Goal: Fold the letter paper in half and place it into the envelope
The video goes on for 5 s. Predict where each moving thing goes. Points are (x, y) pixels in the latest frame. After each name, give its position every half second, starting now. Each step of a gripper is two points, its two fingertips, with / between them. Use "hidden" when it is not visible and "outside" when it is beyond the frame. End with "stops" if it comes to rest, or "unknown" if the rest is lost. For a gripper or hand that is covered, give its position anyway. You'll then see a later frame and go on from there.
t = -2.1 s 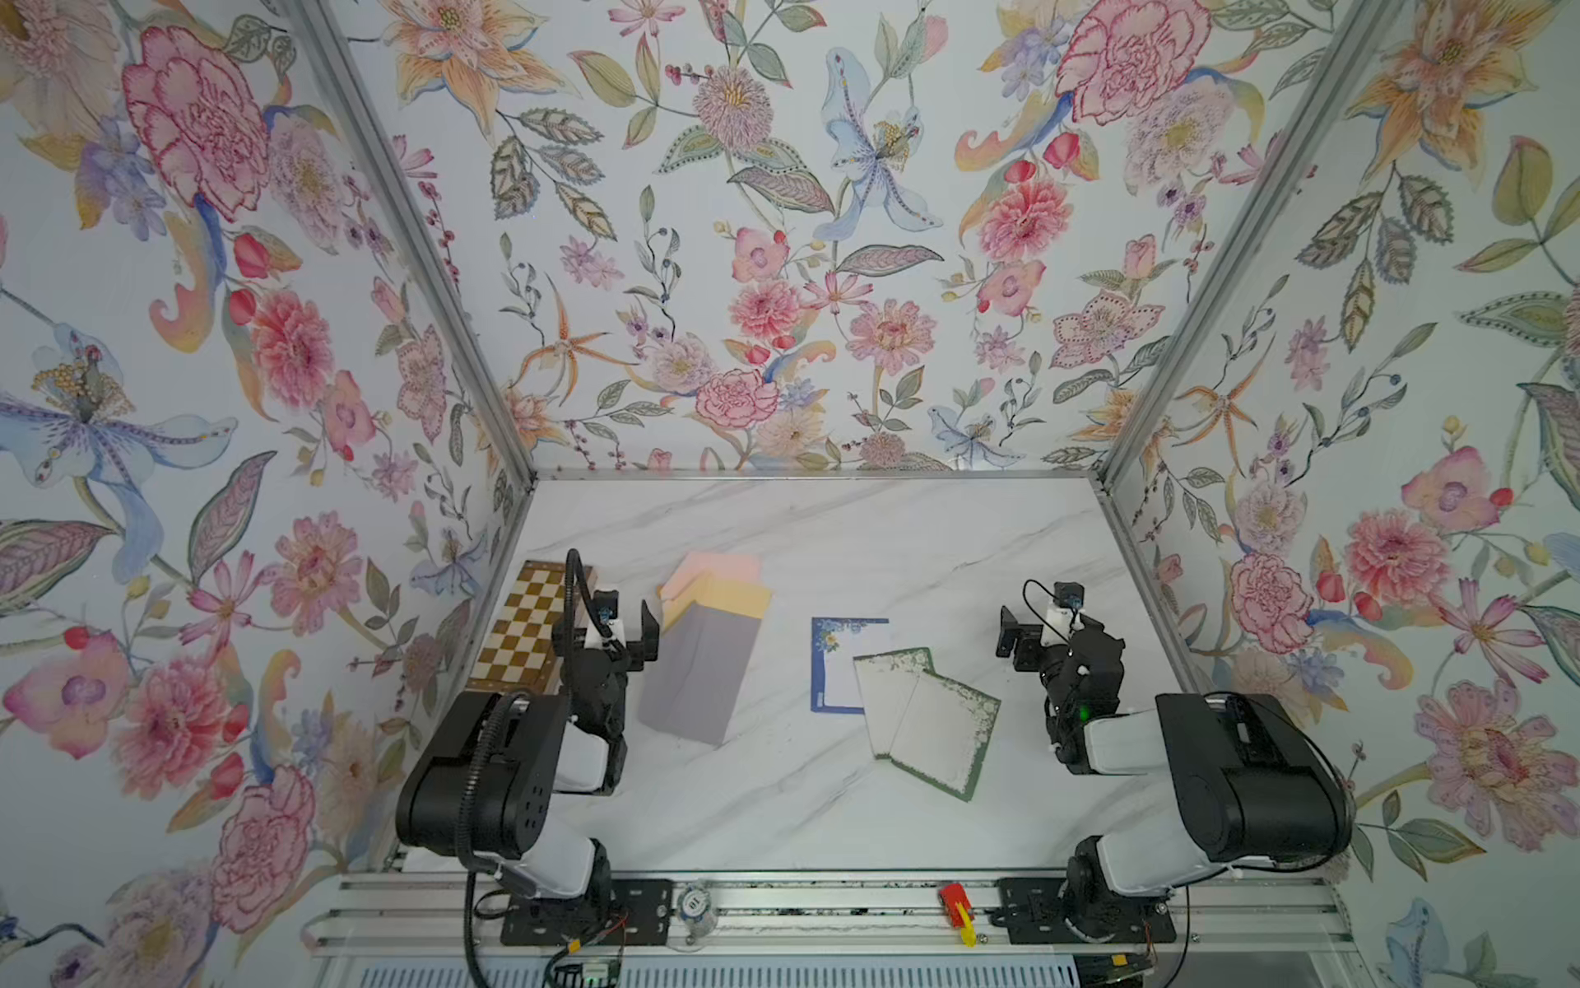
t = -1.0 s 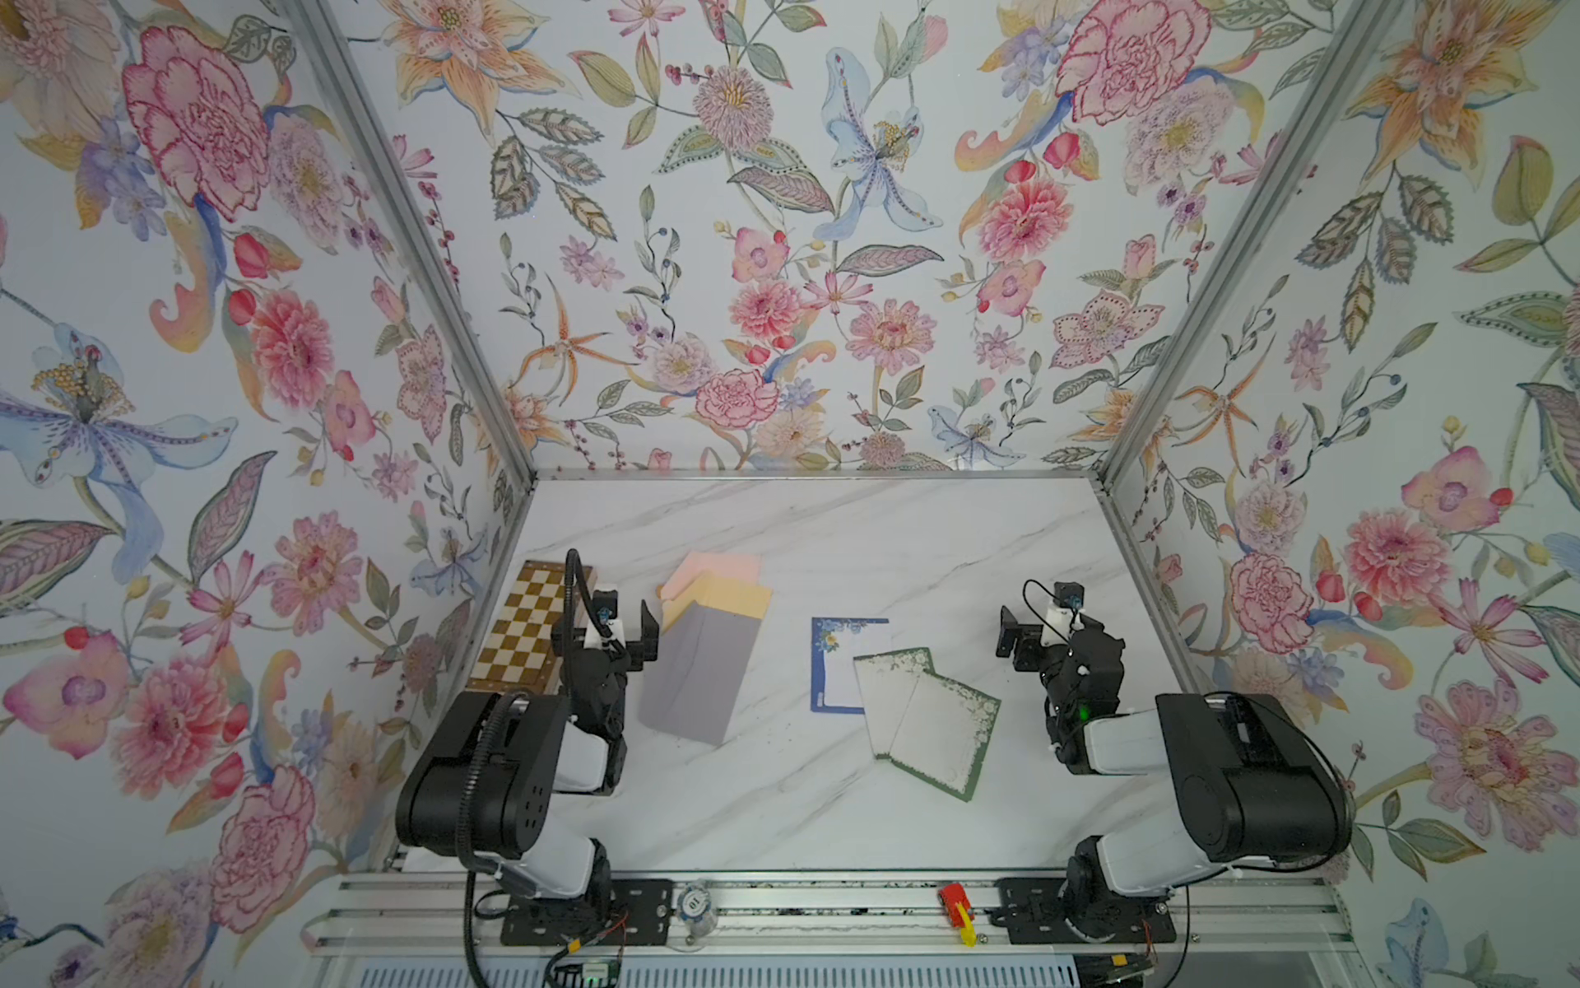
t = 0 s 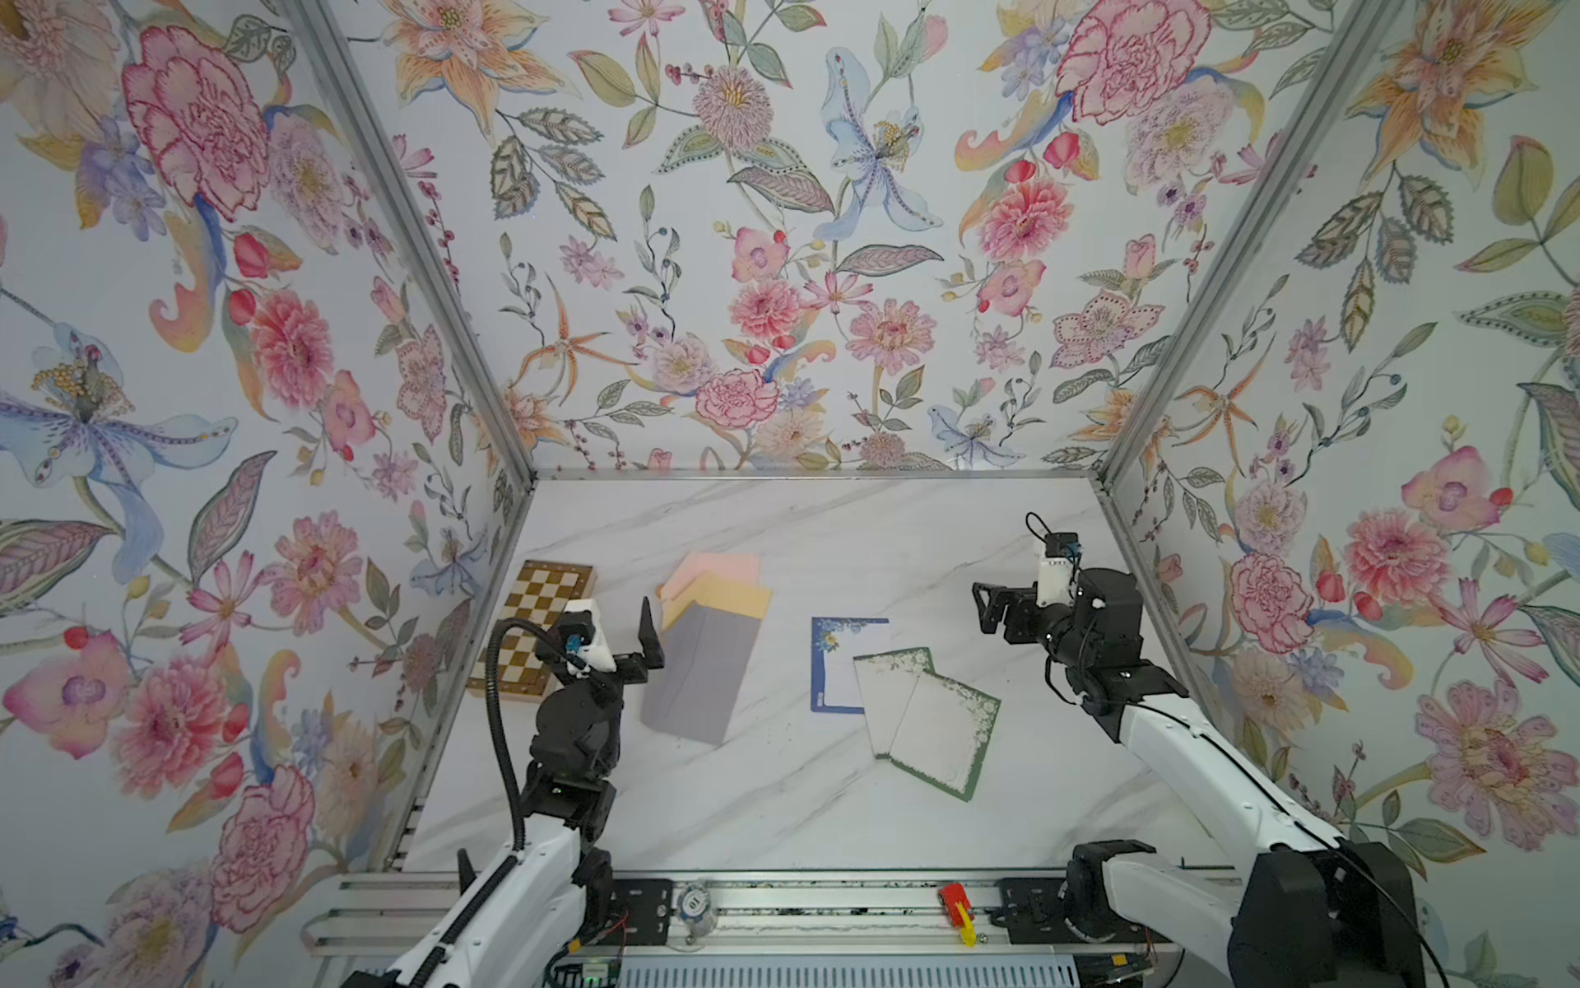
green-bordered letter paper: (941, 731) (941, 731) (941, 731) (911, 701) (894, 679) stops
pale green-bordered sheet: (901, 701) (901, 701) (901, 701) (874, 674) (864, 650) stops
blue-bordered letter paper: (849, 664) (849, 664) (849, 664) (827, 640) (822, 613) stops
robot's left gripper: (576, 607)/(647, 602) (695, 599)/(757, 613) (715, 608)/(775, 626) (715, 607)/(775, 625) (718, 606)/(778, 623) (767, 640)/(823, 659) (813, 653)/(860, 668) (838, 671)/(876, 681) (846, 674)/(880, 683) (844, 696)/(875, 703) (838, 709)/(870, 713)
robot's right gripper: (974, 589)/(1030, 588) (901, 688)/(951, 685) (883, 722)/(929, 719) (858, 688)/(901, 691) (855, 649)/(887, 666) (907, 622)/(947, 627) (899, 650)/(937, 647) (905, 671)/(939, 668) (907, 672)/(937, 669) (905, 640)/(937, 634) (911, 647)/(943, 641)

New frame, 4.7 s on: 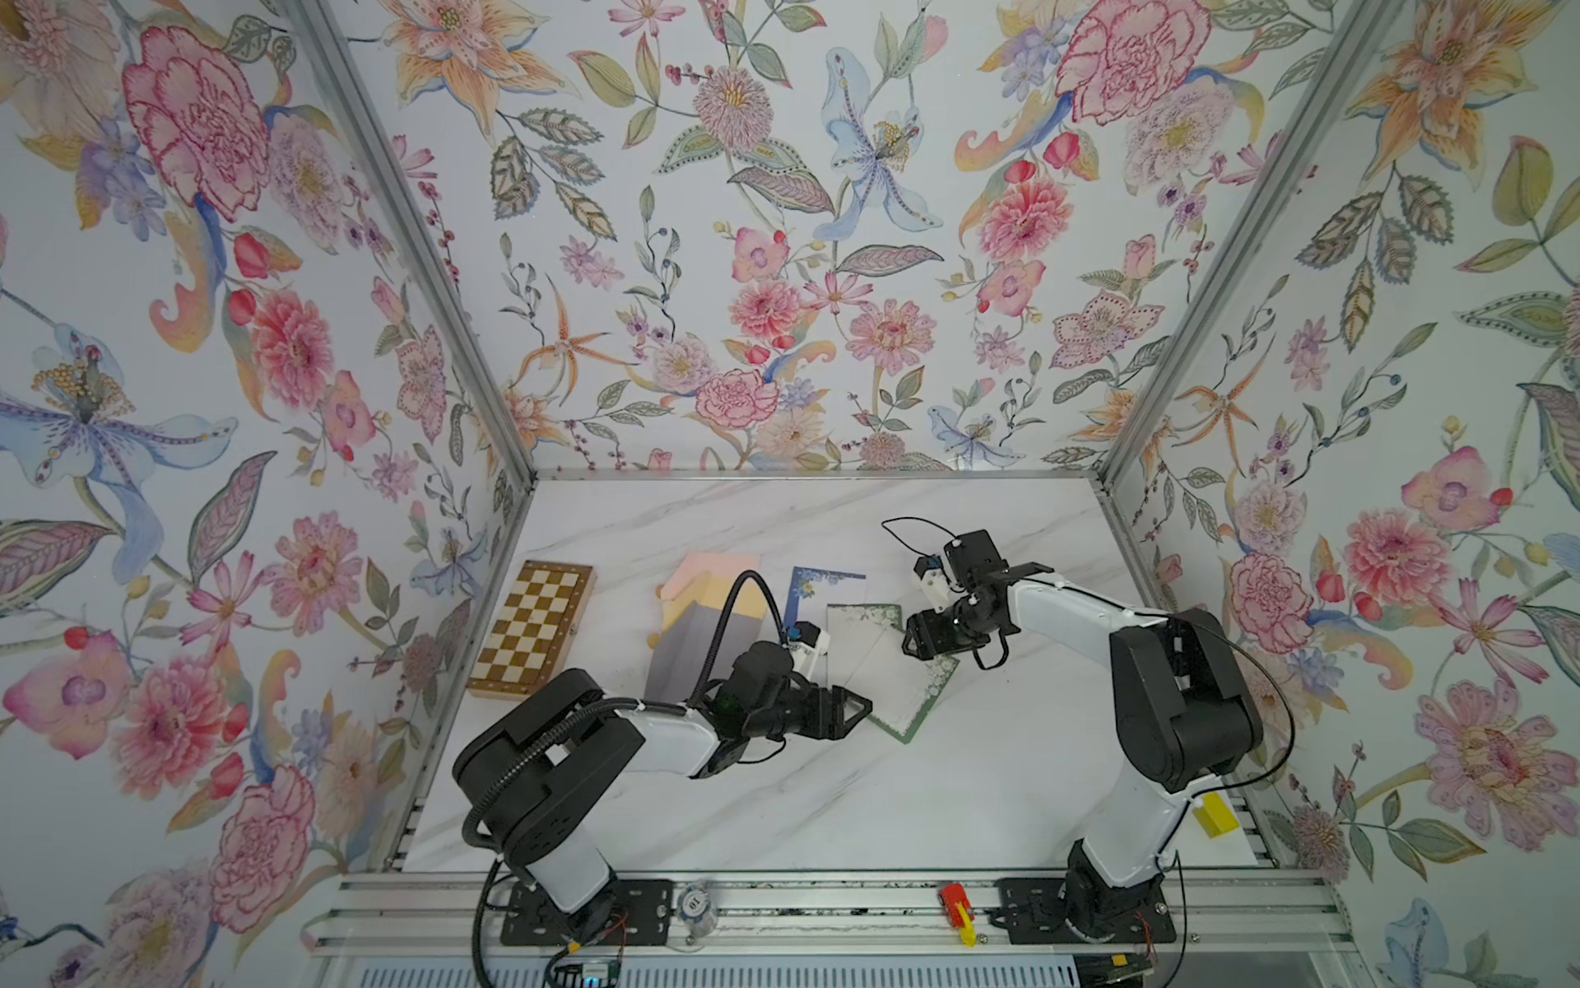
green-bordered letter paper: (894, 679) (894, 679) (892, 681) (888, 685) (885, 687) (883, 687) (881, 687) (878, 690) (876, 704) stops
robot's left gripper: (839, 702)/(871, 707) (836, 716)/(869, 718) (846, 712)/(877, 712) (848, 712)/(879, 713) (847, 710)/(882, 712) (845, 709)/(883, 711) (840, 707)/(879, 708) (839, 708)/(865, 706) (839, 708)/(858, 706) (824, 717)/(841, 716) (831, 718)/(837, 717)
robot's right gripper: (906, 649)/(938, 642) (912, 654)/(944, 649) (910, 670)/(942, 664) (906, 679)/(939, 675) (903, 677)/(935, 678) stops

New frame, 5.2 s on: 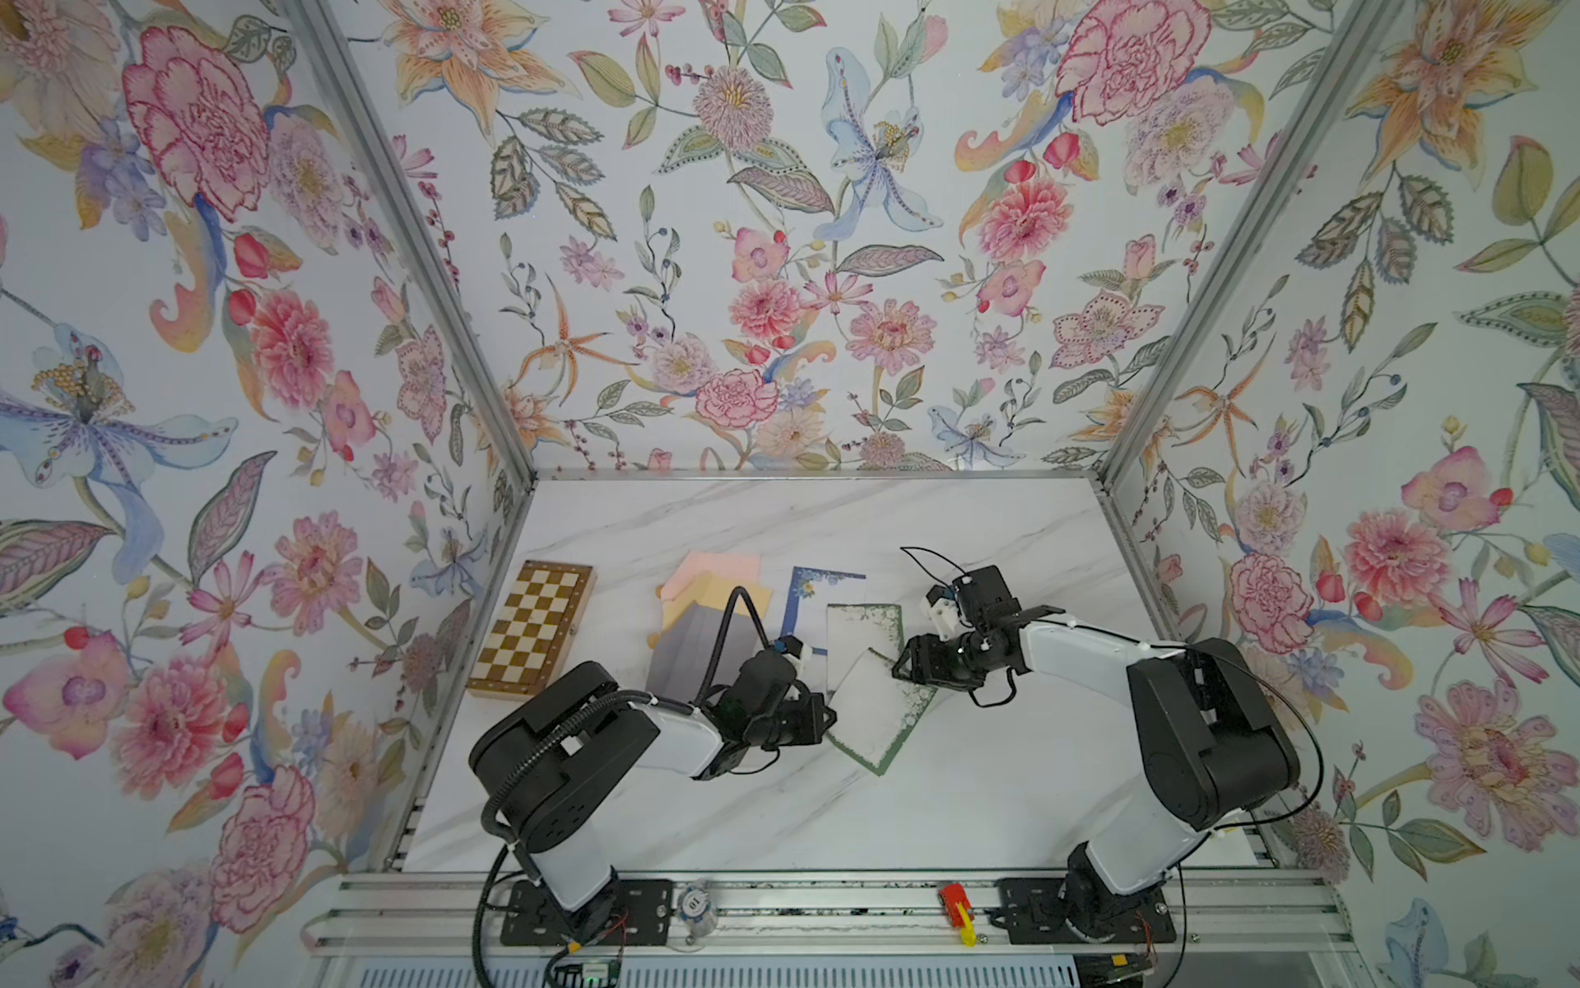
green-bordered letter paper: (874, 709) (878, 686) (871, 679) (869, 665) (869, 666) (867, 670) (862, 678) stops
robot's left gripper: (834, 718)/(835, 718) (842, 677)/(843, 677) (832, 672)/(833, 673) (832, 649)/(833, 650) (831, 652)/(831, 653) (822, 659)/(832, 664) (814, 664)/(832, 670) (806, 675)/(829, 677) (808, 693)/(831, 692) (814, 703)/(836, 699) (826, 714)/(842, 711)

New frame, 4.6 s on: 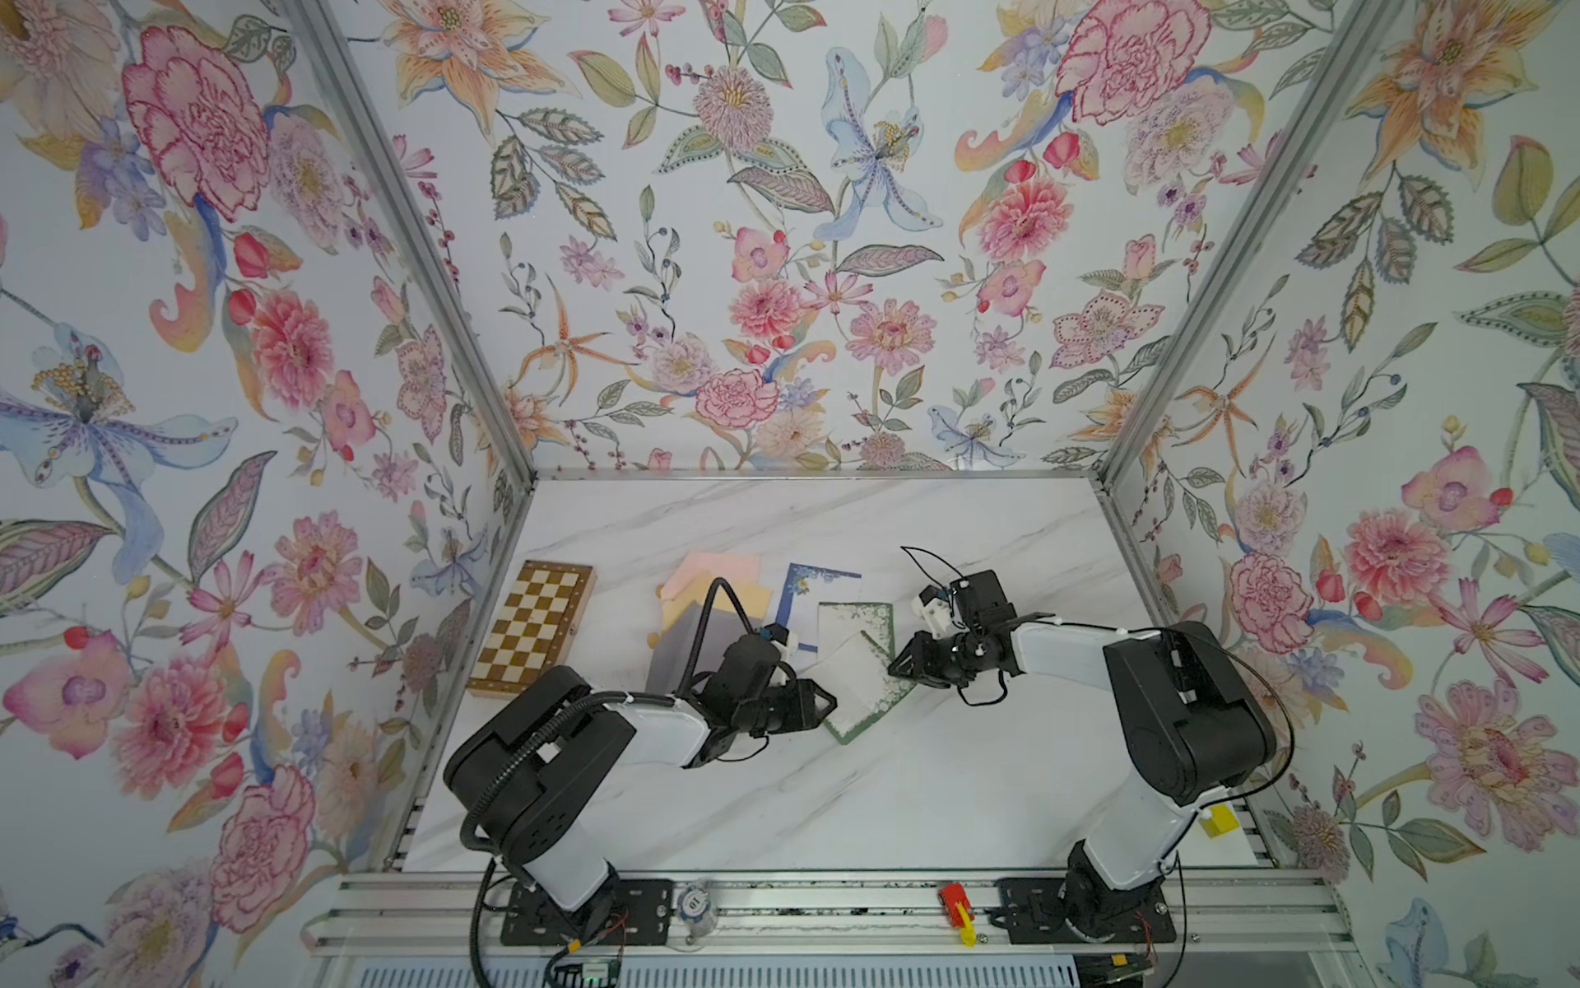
green-bordered letter paper: (854, 684) (855, 682) (857, 679) (876, 672) (889, 667) (889, 659) (891, 652) stops
robot's left gripper: (815, 708)/(835, 704) (831, 715)/(845, 712) (839, 712)/(840, 712) (849, 693)/(850, 693) (856, 681)/(856, 682) (856, 664)/(856, 664) (859, 654)/(859, 654) (856, 649)/(856, 650) (847, 647)/(859, 655) (838, 650)/(847, 655) (841, 644)/(843, 645)
robot's right gripper: (890, 673)/(899, 676) (890, 674)/(898, 677) (890, 674)/(897, 677) (906, 688)/(916, 691) (929, 666)/(940, 667) (927, 661)/(935, 662) (917, 656)/(922, 657) (917, 664)/(920, 665) stops

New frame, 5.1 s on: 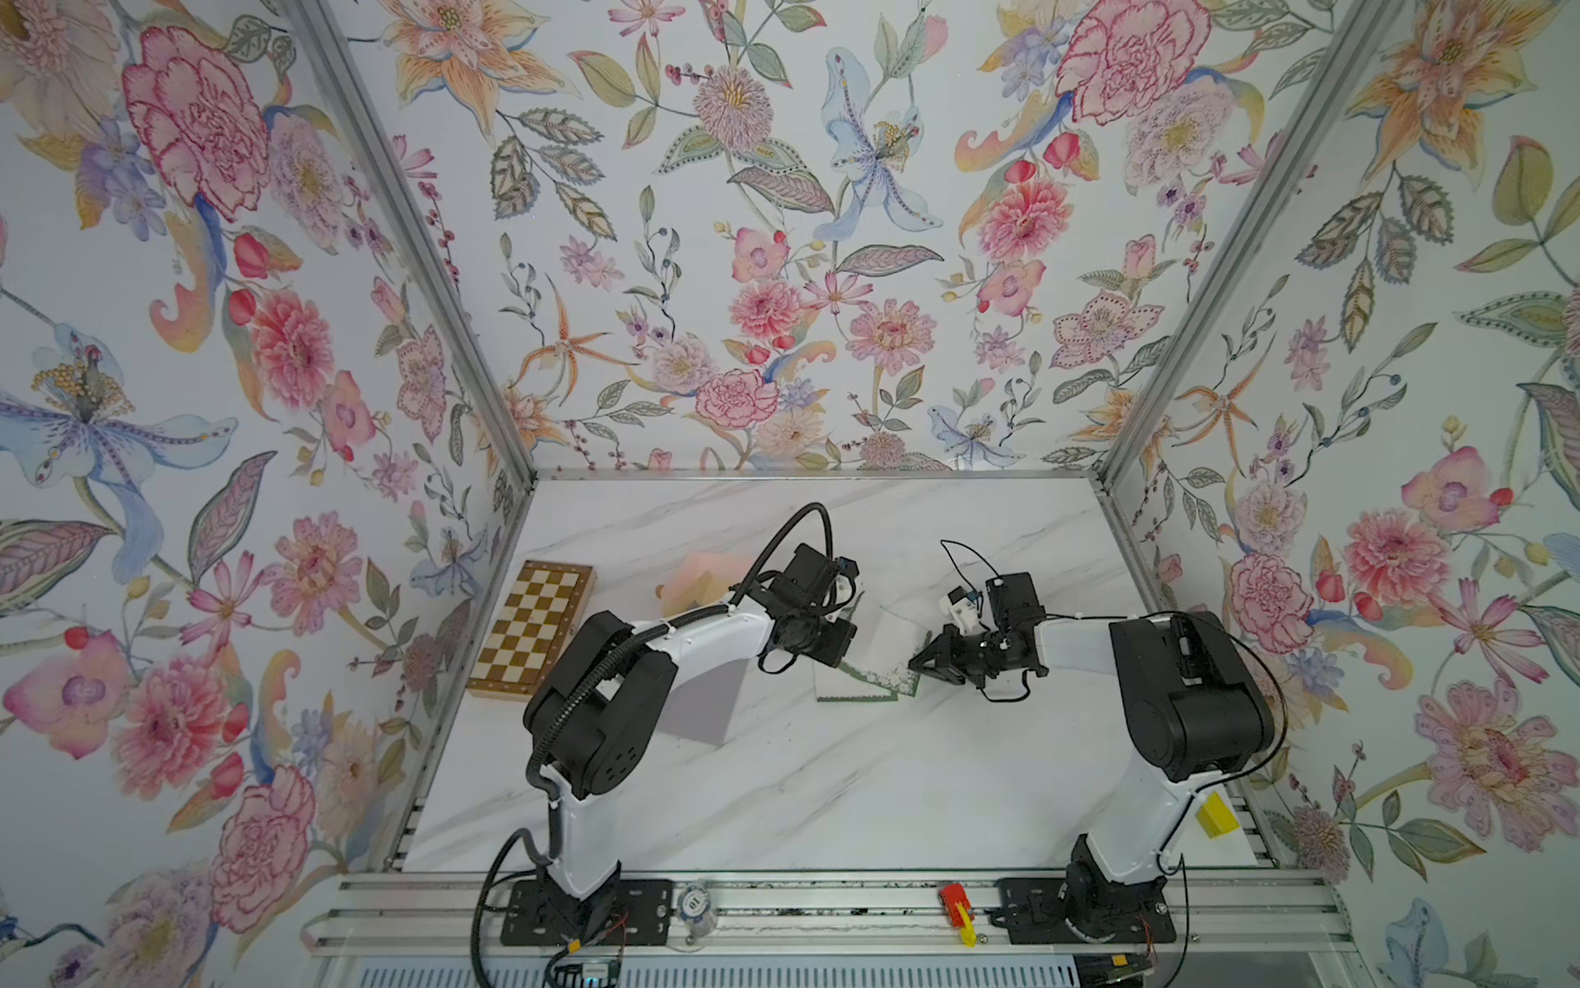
green-bordered letter paper: (884, 647) (873, 633) (869, 629) (876, 631) (881, 637) (881, 645) (881, 653) (887, 668) (889, 683) stops
robot's left gripper: (841, 643)/(842, 644) (844, 627)/(845, 627) (850, 637)/(851, 638) (860, 634)/(860, 634) (872, 643)/(872, 644) (876, 643)/(876, 644) (872, 663)/(872, 664) (877, 667)/(878, 668) (880, 683)/(880, 684) stops
robot's right gripper: (910, 666)/(912, 668) (915, 665)/(917, 666) (929, 639)/(931, 640) (935, 633)/(937, 635) (952, 645)/(955, 647) (961, 646)/(964, 649) (972, 651)/(976, 654) (977, 637)/(981, 641) (939, 618)/(946, 622) (892, 636)/(897, 640) (869, 649)/(874, 652)

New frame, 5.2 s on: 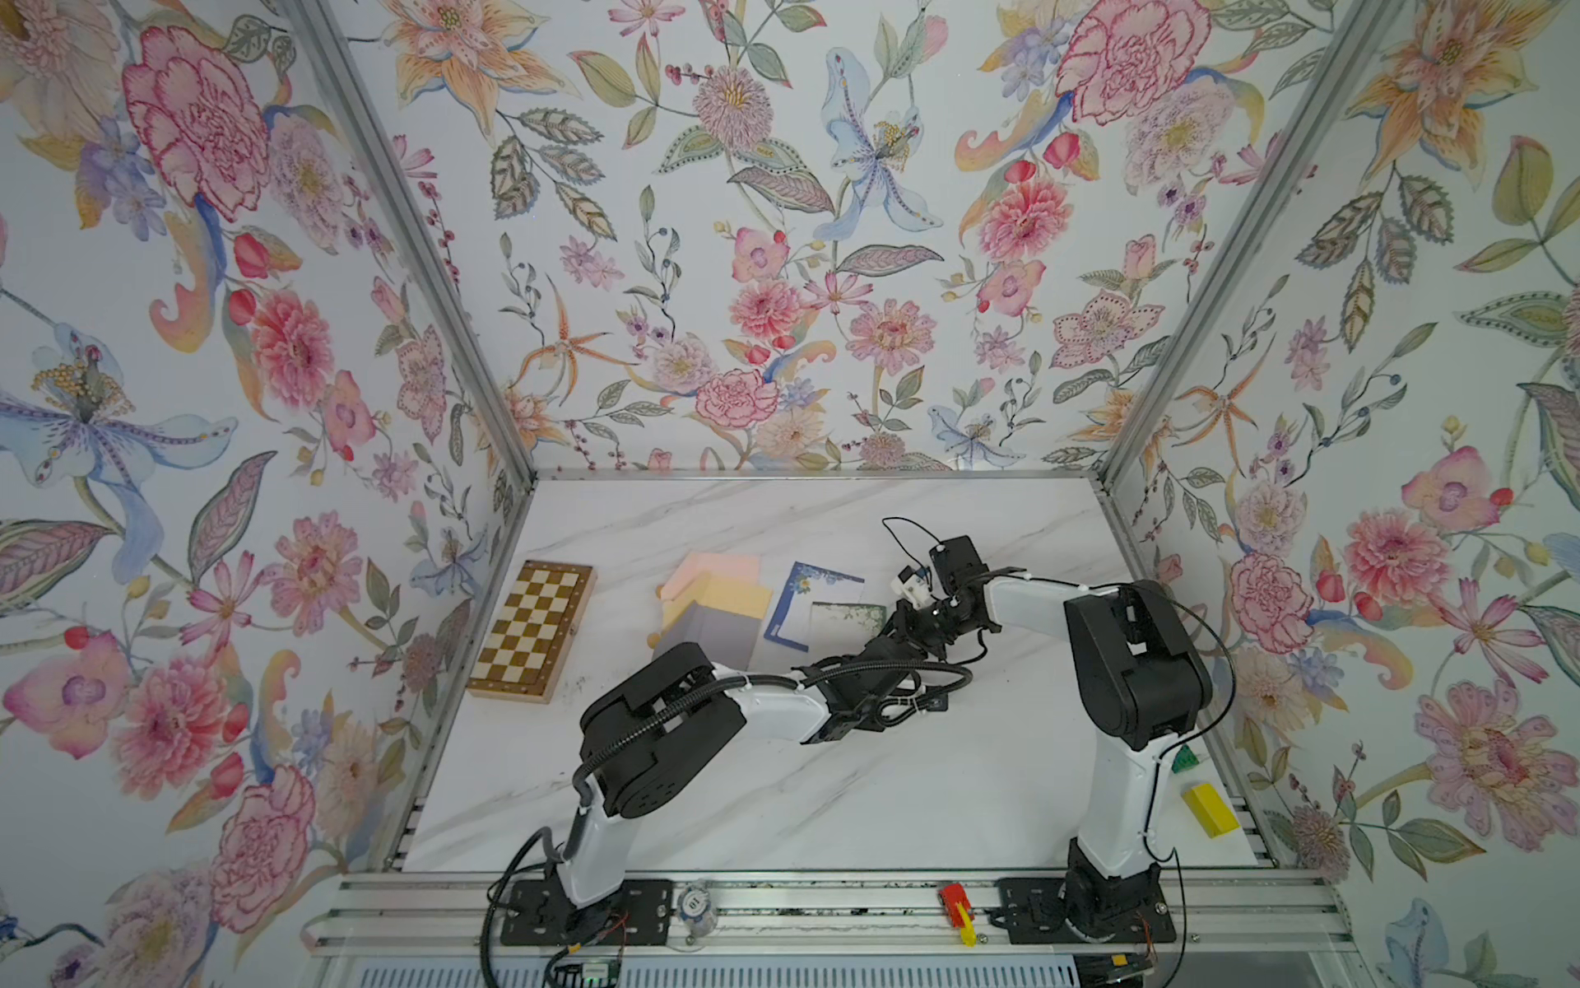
robot's right gripper: (871, 648)/(876, 651) (877, 655)/(881, 658) (898, 657)/(903, 660) (918, 668)/(922, 671) (941, 676)/(946, 680) (950, 679)/(961, 689) (934, 677)/(944, 688) (934, 681)/(945, 693) (932, 683)/(941, 694) (930, 683)/(936, 691) (932, 681)/(933, 682)

